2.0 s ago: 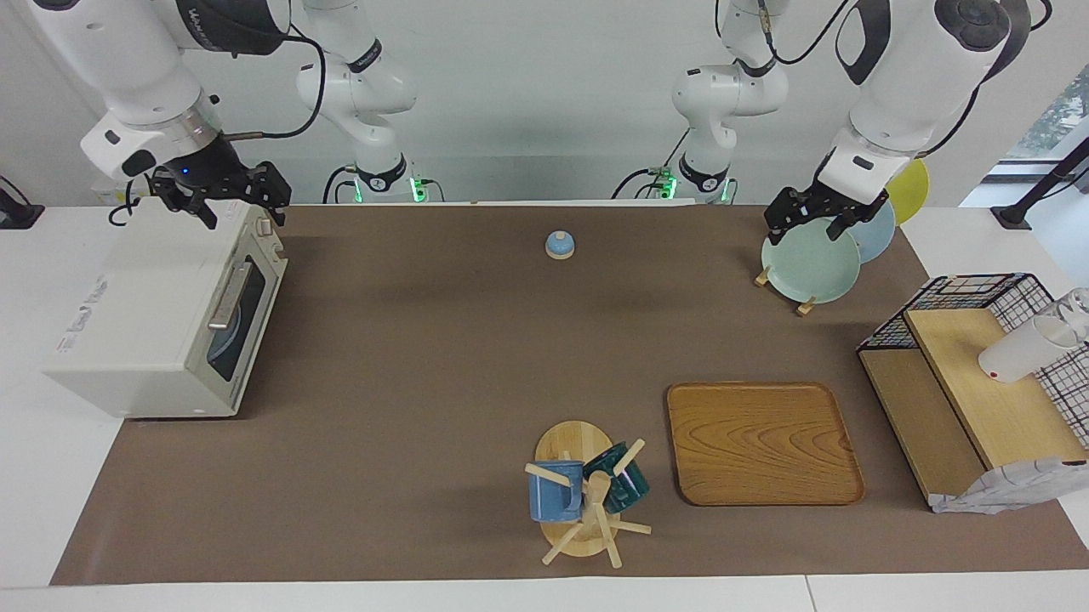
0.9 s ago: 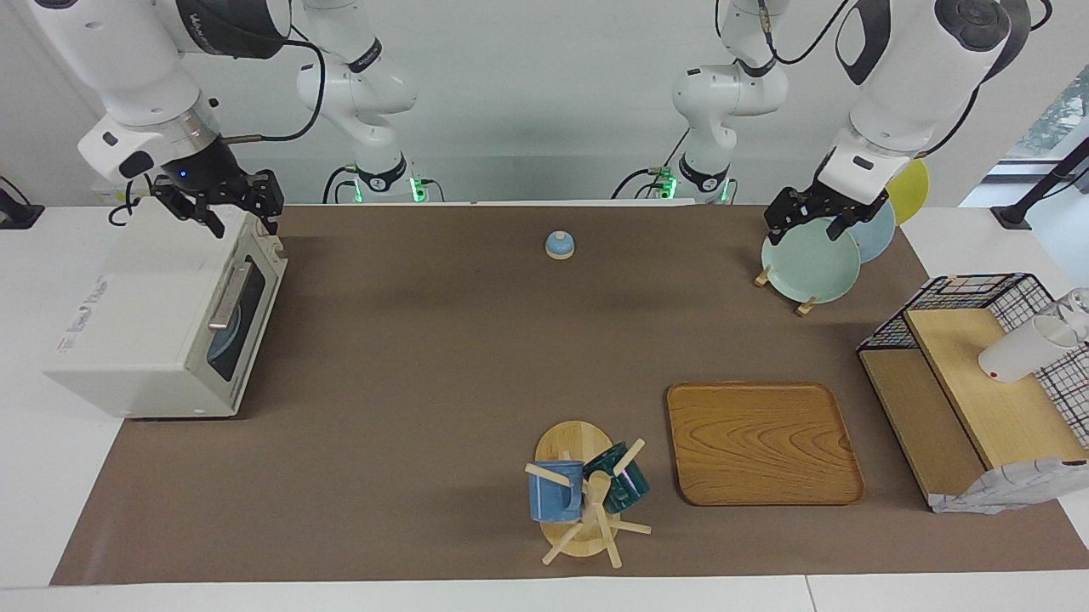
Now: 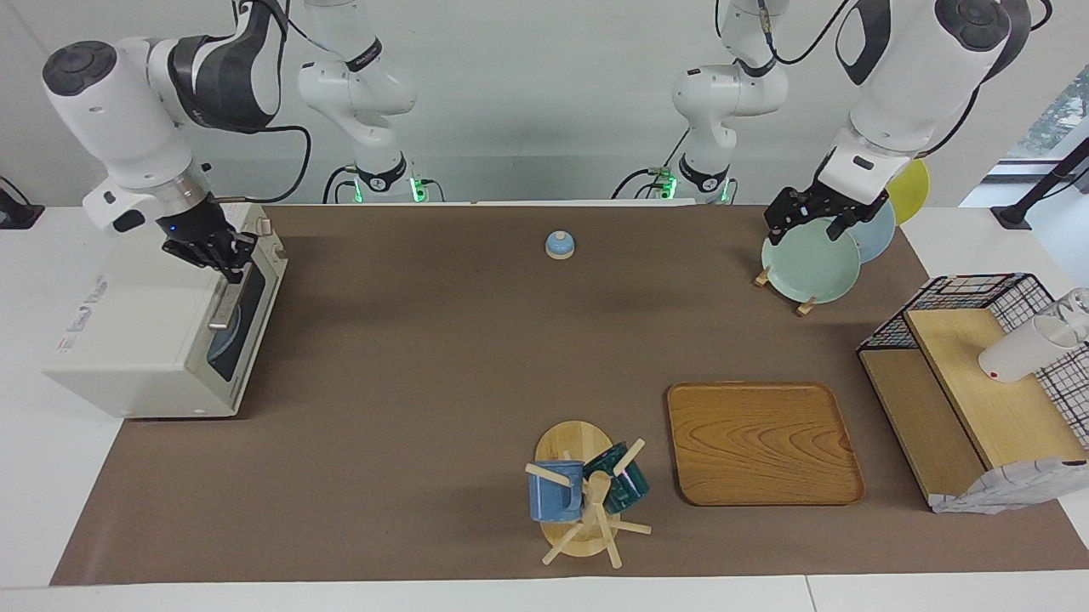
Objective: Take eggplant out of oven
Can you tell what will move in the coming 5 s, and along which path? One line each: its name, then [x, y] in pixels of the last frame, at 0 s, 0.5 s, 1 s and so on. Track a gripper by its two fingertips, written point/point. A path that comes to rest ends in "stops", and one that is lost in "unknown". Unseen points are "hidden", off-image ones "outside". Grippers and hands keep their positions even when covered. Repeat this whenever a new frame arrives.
oven door: [242, 325] [242, 325] [242, 325] [242, 325] [247, 324] [271, 325] [288, 333] [293, 339] stops
robot's left gripper: [777, 240]/[831, 235] [777, 241]/[831, 235] [777, 241]/[831, 235] [777, 241]/[831, 235] [778, 241]/[831, 235] [780, 243]/[834, 237] [781, 245]/[835, 239] [784, 248]/[838, 242] [784, 249]/[838, 243] [789, 253]/[843, 247] [785, 289]/[837, 283]
robot's right gripper: [235, 278]/[236, 278] [232, 282]/[233, 282] [233, 285]/[233, 285] [234, 286]/[234, 286] [260, 291]/[261, 291] [312, 319]/[312, 319] [335, 340]/[335, 340] [341, 347]/[341, 347] [344, 351]/[345, 351] [355, 351]/[356, 351] [312, 337]/[344, 337]

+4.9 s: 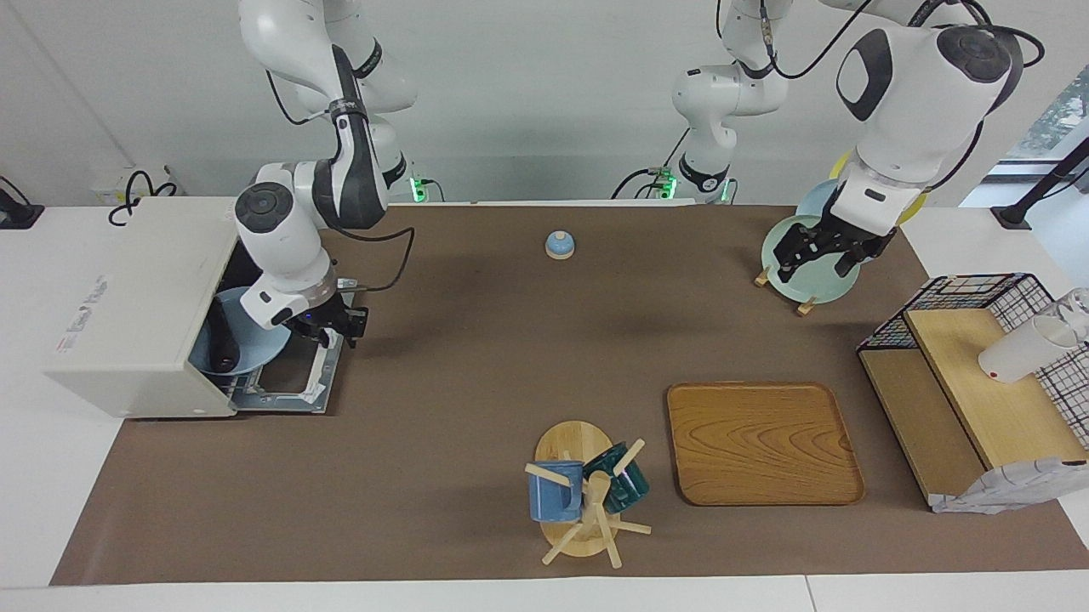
light blue plate: [245, 330] [245, 330] [245, 332] [252, 336] [301, 341] [391, 317] [503, 305] [552, 318] [558, 330] stops
dark purple eggplant: [221, 335] [221, 335] [224, 336] [236, 338] [293, 339] [371, 327] [481, 316] [531, 330] [551, 328] [546, 335] [544, 337]
robot's left gripper: [788, 277]/[840, 271] [778, 320]/[828, 313] [776, 323]/[827, 317] [776, 323]/[827, 317] [776, 323]/[826, 317] [783, 323]/[833, 317] [789, 324]/[839, 316] [794, 324]/[845, 316] [783, 323]/[833, 317] [753, 323]/[802, 315] [684, 322]/[727, 304]
robot's right gripper: [330, 347]/[351, 347] [264, 327]/[304, 326] [276, 340]/[308, 338] [293, 336]/[297, 335] [352, 323]/[353, 323] [440, 304]/[441, 304] [546, 290]/[548, 290] [596, 306]/[598, 306] [592, 316]/[608, 312] [521, 307]/[536, 305] [407, 319]/[408, 319]

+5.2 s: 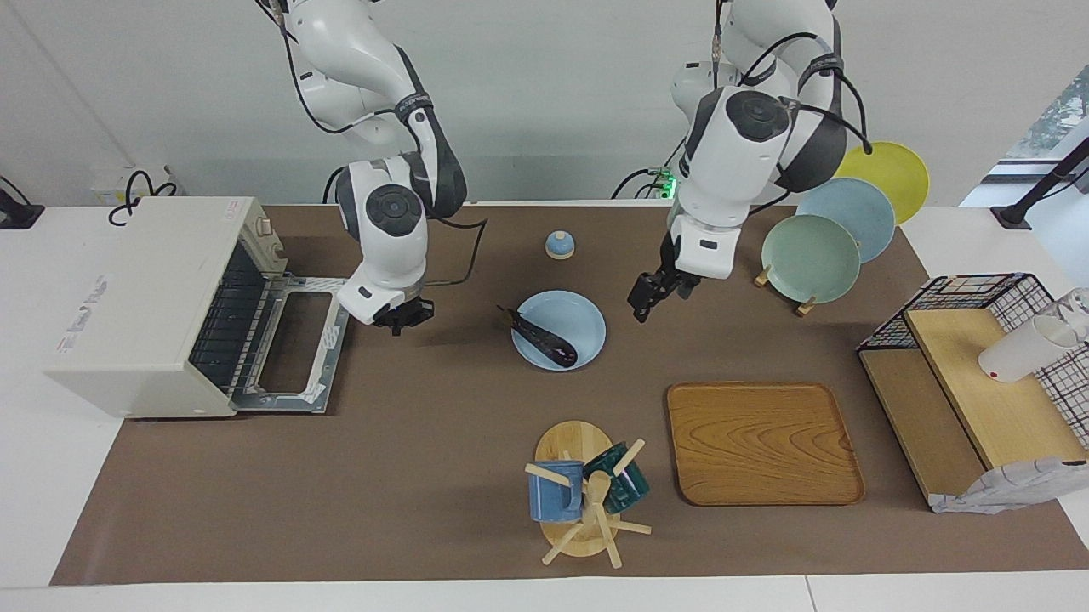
oven door: [296, 343] [296, 343] [296, 343] [296, 343] [296, 343] [293, 339] [265, 323] [250, 323] stops
dark purple eggplant: [543, 338] [543, 338] [544, 338] [545, 338] [549, 336] [559, 341] [642, 350] [745, 397] [761, 431] [760, 440] [757, 440]
robot's left gripper: [644, 320]/[683, 298] [577, 325]/[606, 298] [542, 349]/[561, 317] [537, 355]/[553, 324] [546, 352]/[553, 338] [561, 358]/[569, 344] [648, 371]/[662, 360] [738, 406]/[755, 400] [754, 444]/[772, 438] [752, 445]/[779, 440] [764, 402]/[814, 392]
robot's right gripper: [396, 332]/[396, 332] [374, 337]/[375, 337] [359, 345]/[360, 345] [348, 348]/[349, 347] [345, 349]/[345, 349] [338, 340]/[338, 340] [285, 313]/[285, 313] [242, 293]/[242, 293] [256, 264]/[257, 264] [295, 313]/[296, 313] [273, 307]/[273, 307]

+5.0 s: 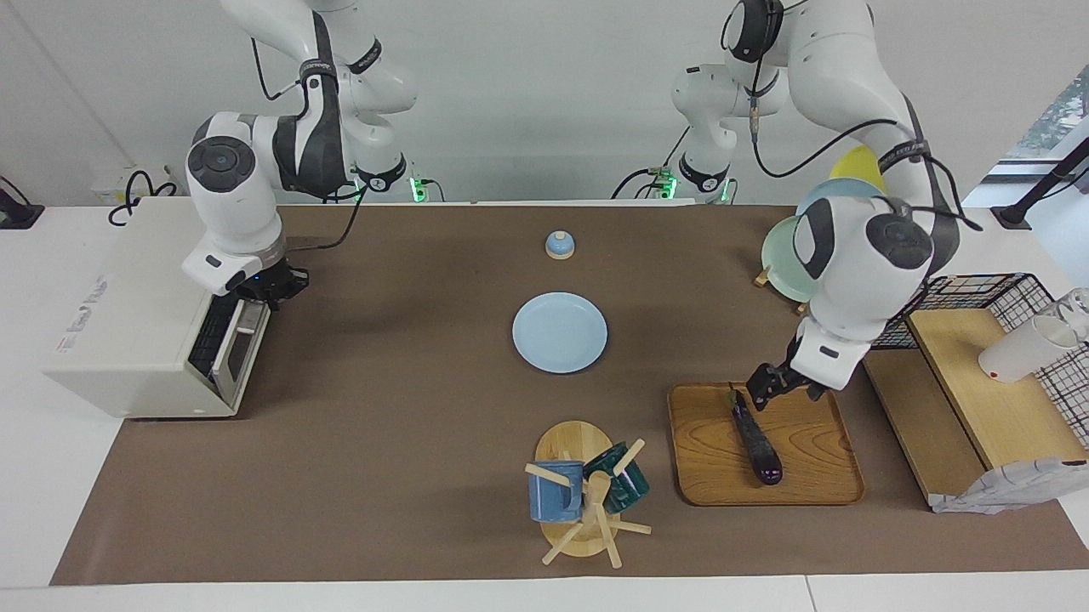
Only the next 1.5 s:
robot's left gripper: [764, 402]/[814, 392] [790, 283]/[844, 273] [775, 227]/[827, 216] [780, 229]/[831, 219]
robot's right gripper: [273, 307]/[273, 307] [246, 299]/[247, 299] [250, 251]/[253, 250] [232, 238]/[284, 230]

